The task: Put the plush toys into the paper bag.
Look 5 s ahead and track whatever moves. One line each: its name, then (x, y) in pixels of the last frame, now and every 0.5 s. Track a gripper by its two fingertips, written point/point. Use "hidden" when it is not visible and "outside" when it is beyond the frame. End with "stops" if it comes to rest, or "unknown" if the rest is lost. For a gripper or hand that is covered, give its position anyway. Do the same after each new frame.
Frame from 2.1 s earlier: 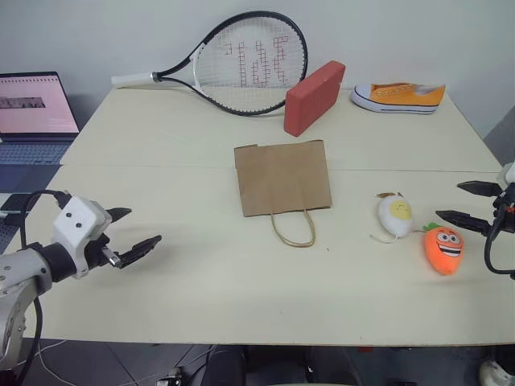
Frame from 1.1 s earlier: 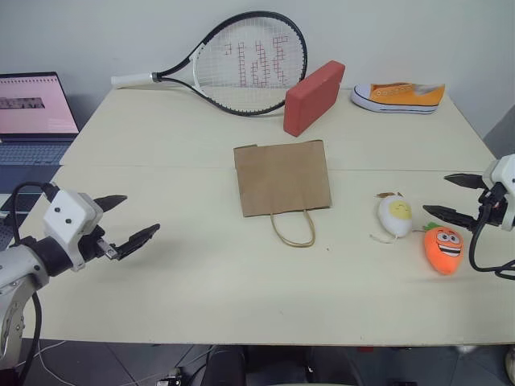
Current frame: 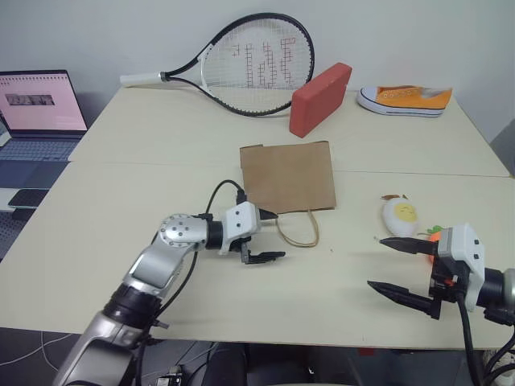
left gripper: (278, 216)/(286, 253) (299, 210)/(306, 245) (301, 211)/(307, 246) (308, 216)/(310, 244) (315, 227)/(316, 231) (322, 211)/(324, 214) (316, 179)/(317, 183) (305, 135)/(307, 138) (295, 90)/(297, 94) (303, 78)/(305, 81) (313, 71)/(314, 75)
right gripper: (379, 241)/(367, 281) (377, 244)/(360, 281) (378, 247)/(361, 285) (369, 245)/(353, 285) (361, 247)/(344, 286) (331, 234)/(322, 250) (310, 223)/(307, 226) (304, 220)/(300, 222) (297, 216)/(294, 219) stops

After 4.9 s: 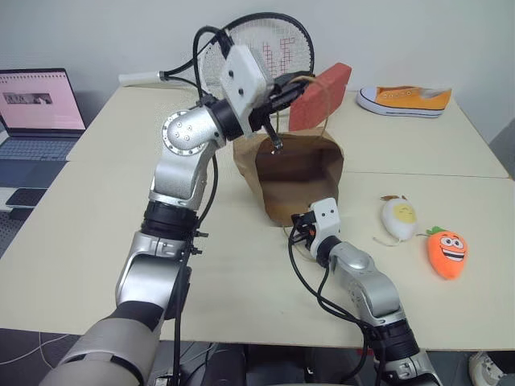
brown paper bag: (290, 172) (291, 172) (296, 181) (299, 185) (297, 182) (296, 179) (295, 178) (295, 179) stops
white and yellow egg plush toy: (401, 218) (401, 218) (401, 218) (401, 218) (401, 218) (389, 217) (362, 214) (320, 203) hidden (308, 191) (307, 188)
left gripper: (311, 75)/(313, 79) (319, 72)/(320, 76) (329, 128)/(330, 133) (334, 152)/(336, 155) (335, 165)/(336, 168) (332, 164)/(333, 168) (328, 155)/(330, 159) (332, 151)/(332, 154) (332, 155)/(332, 158) (333, 157)/(333, 160) (336, 158)/(336, 161)
right gripper: (295, 215)/(292, 217) (296, 214)/(293, 216) (306, 208)/(298, 214) (342, 198)/(322, 217) (390, 209)/(363, 229) (397, 214)/(378, 228) (373, 215)/(363, 224) (328, 201)/(321, 208) (310, 188)/(304, 194) (318, 184)/(297, 198) (331, 193)/(307, 220)

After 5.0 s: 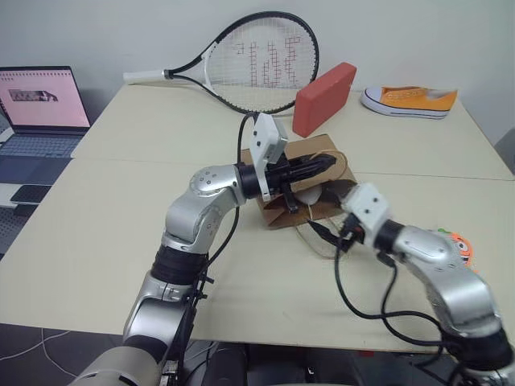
orange carrot plush toy: (448, 253) (448, 253) (448, 253) (445, 249) (361, 227) (294, 208) (280, 195) stops
left gripper: (336, 158)/(336, 161) (338, 162)/(339, 165) (340, 164)/(340, 167) (337, 165)/(338, 168) (327, 160)/(328, 163) (332, 155)/(332, 158) (335, 162)/(336, 165) (329, 159)/(330, 162) (329, 158)/(329, 161) (328, 158)/(328, 161) (321, 150)/(322, 154)
right gripper: (331, 193)/(307, 220) (452, 213)/(418, 236) (476, 255)/(441, 264) (456, 251)/(448, 254) (373, 228)/(365, 233) (303, 208)/(295, 212) (289, 198)/(282, 203) (306, 194)/(275, 207) (329, 215)/(304, 236) (340, 233)/(321, 251) (334, 228)/(331, 231)

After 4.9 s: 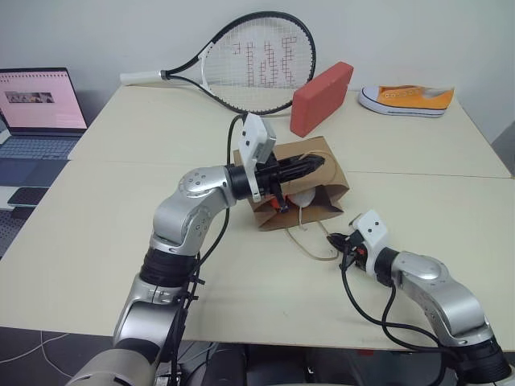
brown paper bag: (292, 184) (303, 175) (310, 181) (308, 183) (310, 183) stops
white and yellow egg plush toy: (301, 191) (312, 184) hidden hidden hidden hidden hidden hidden hidden hidden hidden
left gripper: (324, 158)/(325, 162) (309, 118)/(310, 121) (311, 91)/(314, 96) (302, 102)/(313, 118) (259, 106)/(278, 132) (257, 127)/(275, 153) (255, 149)/(272, 173) (258, 158)/(272, 186) (264, 164)/(277, 193) (272, 166)/(290, 193) (284, 173)/(296, 187)
right gripper: (330, 234)/(327, 237) (351, 203)/(348, 207) (375, 162)/(370, 167) (378, 150)/(363, 161) (403, 131)/(377, 157) (384, 157)/(365, 192) (366, 184)/(353, 227) (360, 194)/(350, 240) (362, 193)/(350, 239) (362, 193)/(348, 238) (358, 194)/(343, 239)

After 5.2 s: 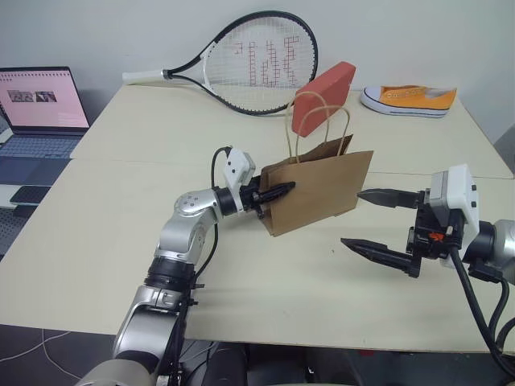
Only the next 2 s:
brown paper bag: (315, 184) (319, 188) (326, 208) (327, 222) (325, 220)
left gripper: (290, 179)/(295, 184) (291, 180)/(293, 183) (297, 193)/(298, 196) (294, 203)/(296, 209) (265, 191)/(271, 218)
right gripper: (356, 195)/(340, 240) (365, 192)/(346, 238) (396, 207)/(375, 253) (401, 213)/(378, 260) (408, 201)/(385, 247)

